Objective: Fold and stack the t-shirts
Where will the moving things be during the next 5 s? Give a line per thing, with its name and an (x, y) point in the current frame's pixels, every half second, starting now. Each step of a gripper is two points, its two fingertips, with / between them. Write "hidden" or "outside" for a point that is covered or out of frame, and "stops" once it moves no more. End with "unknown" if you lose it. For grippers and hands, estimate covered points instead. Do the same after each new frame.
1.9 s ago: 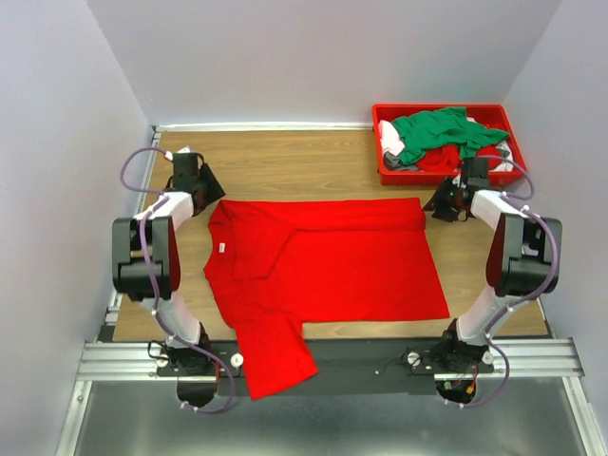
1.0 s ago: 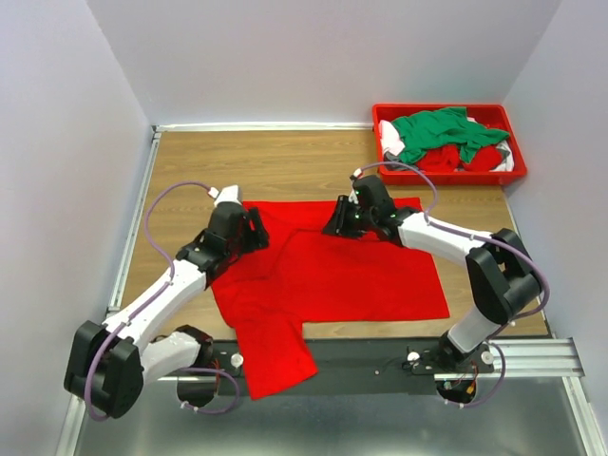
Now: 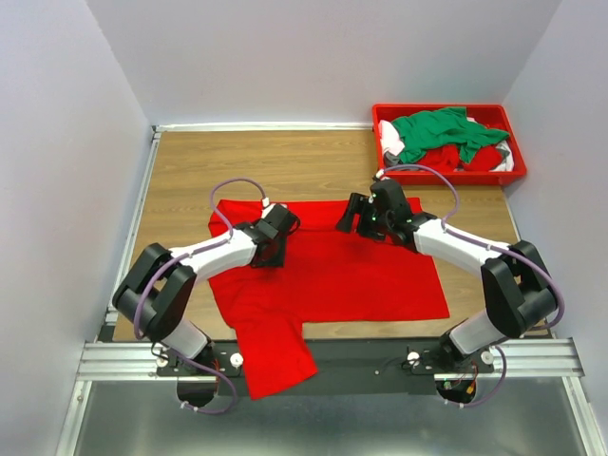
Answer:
robot's left gripper: (264, 261)/(276, 262) (269, 257)/(269, 258) (262, 230)/(263, 230) (270, 257)/(276, 259) (271, 262)/(274, 263) (269, 246)/(269, 246) (249, 218)/(249, 218) (242, 193)/(249, 195) (240, 223)/(250, 222) stops
robot's right gripper: (337, 226)/(359, 231) (337, 226)/(359, 231) (336, 228)/(358, 232) (336, 231)/(358, 235) (336, 232)/(358, 236) (337, 233)/(358, 237) (336, 235)/(358, 238) (334, 238)/(355, 240) stops

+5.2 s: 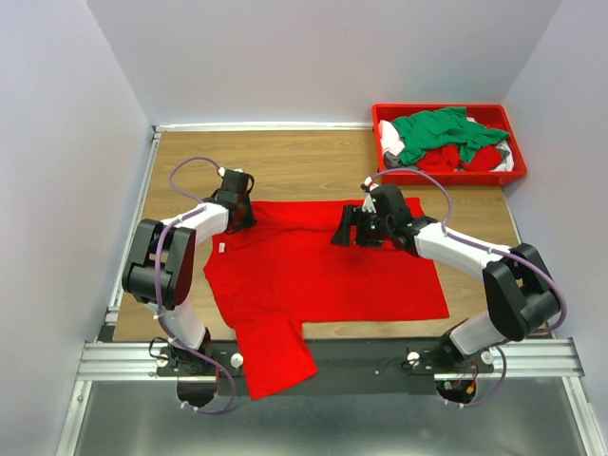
robot's left gripper: (247, 224)/(250, 223) (251, 217)/(251, 217) (274, 235)/(274, 235) (292, 264)/(293, 264) (277, 253)/(290, 248) (238, 269)/(253, 259) (243, 265)/(254, 259) (239, 267)/(251, 260) (245, 264)/(252, 259) (252, 261)/(252, 261) (263, 249)/(267, 247)
robot's right gripper: (332, 241)/(352, 242) (332, 241)/(352, 242) (332, 241)/(353, 241) (332, 243)/(353, 243) (315, 249)/(333, 249) (297, 257)/(313, 258) stops

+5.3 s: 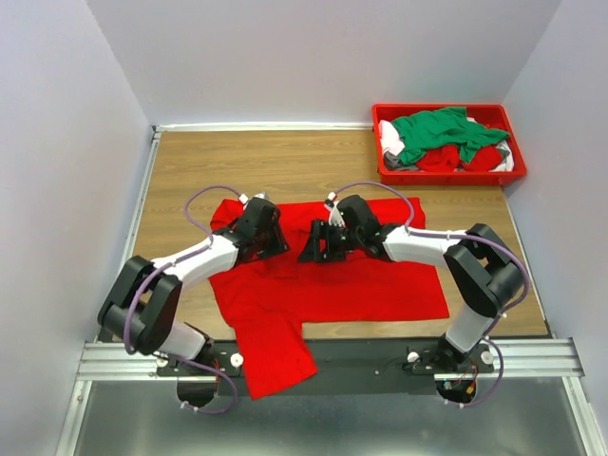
robot's left gripper: (280, 250)/(288, 247) (256, 241)/(271, 233) (246, 261)/(263, 252) (248, 252)/(267, 245) (256, 256)/(271, 251) (260, 254)/(265, 252) (259, 259)/(259, 259) (248, 272)/(248, 272) (246, 278)/(246, 278) stops
robot's right gripper: (299, 260)/(315, 261) (300, 262)/(316, 262) (301, 263)/(317, 263) (301, 263)/(318, 263) (301, 263)/(318, 263) (301, 263)/(318, 263) (302, 263)/(318, 263) (307, 258)/(325, 257) (318, 250)/(339, 248) (311, 252)/(321, 251) (290, 272)/(298, 273)

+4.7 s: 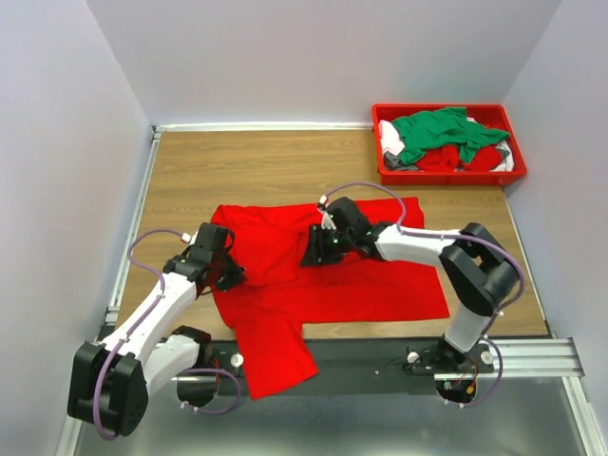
red t-shirt: (315, 277) (315, 277) (315, 277) (315, 277) (315, 278) (316, 278) (317, 275) (319, 272) (322, 265) (326, 258) (327, 257)
robot's left gripper: (244, 277)/(244, 277) (243, 275)/(243, 275) (243, 275)/(243, 275) (246, 275)/(246, 275) (244, 282)/(251, 276) (239, 237)/(251, 226) (225, 224)/(231, 220) (219, 216)/(225, 211) (238, 200)/(243, 196) (231, 184)/(243, 175) (245, 211)/(256, 205)
robot's right gripper: (301, 264)/(311, 264) (288, 272)/(296, 273) (292, 273)/(292, 273) (297, 272)/(297, 272) (302, 280)/(305, 280) (351, 209)/(365, 212) (406, 205)/(411, 209) (416, 212)/(420, 216) (431, 203)/(435, 209) (433, 191)/(439, 198) (422, 214)/(426, 218)

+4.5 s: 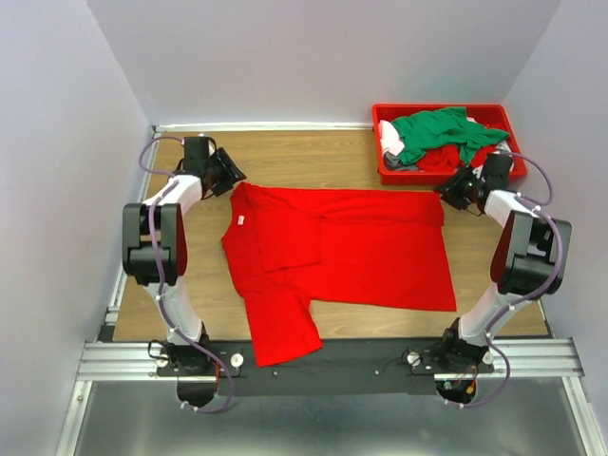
robot's left gripper: (232, 185)/(244, 176) (245, 209)/(256, 202) (247, 213)/(256, 207) (229, 204)/(242, 197) (227, 265)/(241, 257) (230, 277)/(242, 271) (233, 277)/(243, 273) (242, 275)/(242, 275) (240, 260)/(240, 260) (236, 252)/(236, 252) (236, 250)/(236, 250)
robot's right gripper: (434, 190)/(440, 197) (423, 213)/(426, 217) (422, 208)/(426, 212) (426, 205)/(435, 213) (380, 227)/(400, 233) (380, 233)/(401, 238) (381, 236)/(402, 240) (384, 236)/(407, 241) (401, 251)/(430, 263) (435, 273)/(453, 292) (441, 287)/(456, 305)

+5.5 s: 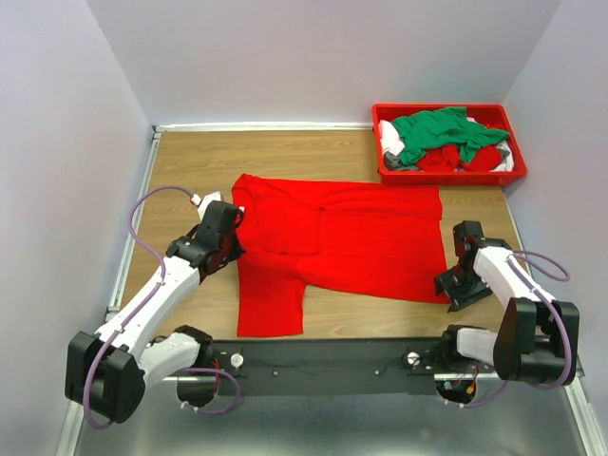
red t-shirt: (328, 247) (328, 247) (328, 246) (328, 236) (326, 224) (324, 224) stops
robot's left gripper: (236, 249)/(236, 249) (236, 249)/(236, 249) (236, 250)/(236, 250) (233, 246)/(233, 246) (225, 225)/(225, 225) (226, 228)/(226, 228) (226, 227)/(226, 227) (227, 214)/(227, 214) (225, 216)/(230, 215) (211, 202)/(238, 195) (258, 264)/(276, 263)
robot's right gripper: (440, 295)/(450, 311) (441, 296)/(444, 300) (447, 293)/(447, 293) (454, 263)/(454, 263) (454, 245)/(454, 245) (437, 228)/(437, 228) (439, 230)/(439, 230) (438, 228)/(438, 228) (436, 231)/(439, 232) (400, 208)/(422, 215) (390, 231)/(413, 236)

